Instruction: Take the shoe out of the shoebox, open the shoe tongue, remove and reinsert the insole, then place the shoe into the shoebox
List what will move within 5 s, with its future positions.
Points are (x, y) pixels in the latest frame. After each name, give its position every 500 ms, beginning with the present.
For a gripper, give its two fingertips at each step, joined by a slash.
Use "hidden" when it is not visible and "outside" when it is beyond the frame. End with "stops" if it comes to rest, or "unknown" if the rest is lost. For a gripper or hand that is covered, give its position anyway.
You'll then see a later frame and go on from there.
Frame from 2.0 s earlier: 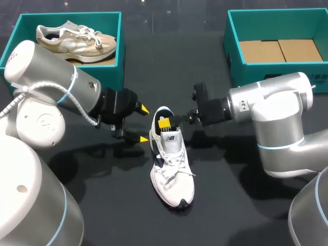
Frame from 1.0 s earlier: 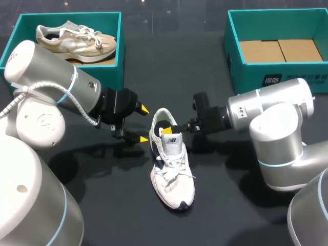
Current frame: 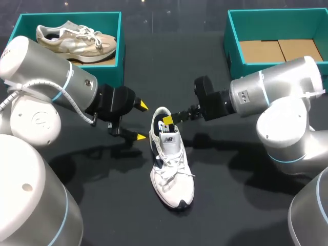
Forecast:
robot's left gripper: (145, 112)/(143, 137) (135, 103)/(131, 129) (125, 96)/(119, 122) (118, 91)/(111, 116) (102, 83)/(88, 107) (103, 82)/(88, 106) (100, 79)/(82, 101) (101, 73)/(83, 95) stops
robot's right gripper: (164, 122)/(169, 120) (175, 110)/(182, 109) (186, 103)/(190, 103) (186, 101)/(186, 101) (172, 112)/(172, 112) (167, 116)/(167, 116) (167, 124)/(167, 124) (167, 127)/(167, 127) (164, 132)/(164, 132) stops

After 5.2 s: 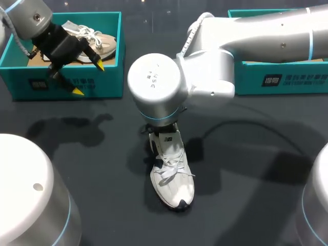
robot's right gripper: (164, 128)/(164, 128) (164, 138)/(164, 138) (169, 143)/(169, 143) (170, 136)/(171, 136) (162, 139)/(170, 137) (160, 140)/(171, 138) (160, 143)/(173, 140) (155, 146)/(176, 140) (157, 150)/(179, 144) (158, 158)/(181, 153) (165, 166)/(180, 164)

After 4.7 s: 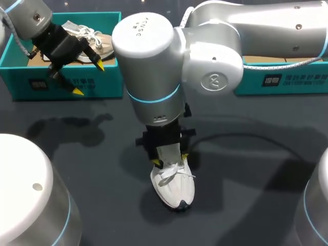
robot's right gripper: (158, 162)/(180, 158) (167, 165)/(180, 163) (168, 153)/(174, 151) (169, 147)/(173, 146) (167, 142)/(172, 140) (162, 126)/(169, 121) (152, 123)/(163, 102) (162, 120)/(161, 94) (159, 121)/(158, 97) (162, 123)/(160, 103) (163, 126)/(161, 112)

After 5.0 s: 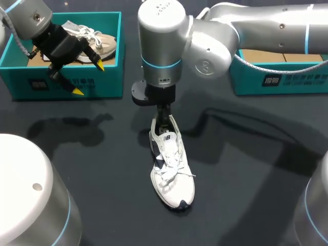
white and navy sneaker: (172, 160) (173, 159) (183, 148) (202, 126) (224, 98) (251, 70) (275, 55) (306, 35) (320, 24) (325, 24) (318, 22)
robot's right gripper: (163, 126)/(161, 112) (162, 124)/(161, 120) (167, 112)/(167, 109) (188, 78)/(187, 74) (197, 71)/(196, 68) (236, 24)/(235, 20) (248, 23)/(247, 19) (292, 0)/outside outside outside outside

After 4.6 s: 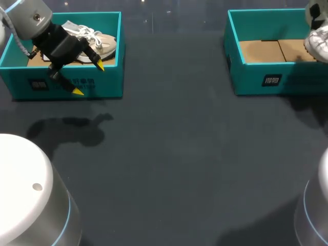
white and navy sneaker: (326, 25) (316, 22) (307, 19) (297, 15) (295, 26) (292, 37) (291, 46) (290, 52) (289, 58) (289, 62) (289, 62)
robot's right gripper: outside outside outside outside outside outside outside outside (325, 63)/outside (324, 66)/outside (320, 64)/outside

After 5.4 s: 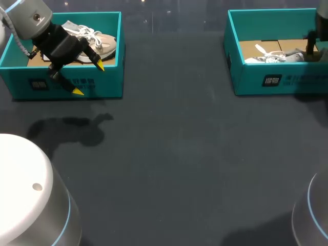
robot's left gripper: (101, 72)/(83, 94) (101, 72)/(83, 94) (101, 72)/(83, 94) (100, 70)/(83, 92) (78, 40)/(58, 60) (75, 33)/(54, 51) (57, 27)/(34, 36) (50, 25)/(27, 23) (50, 24)/(27, 23) (49, 27)/(25, 27) (52, 34)/(29, 34)
robot's right gripper: (311, 57)/outside (303, 44)/outside (307, 38)/outside (313, 33)/outside stops

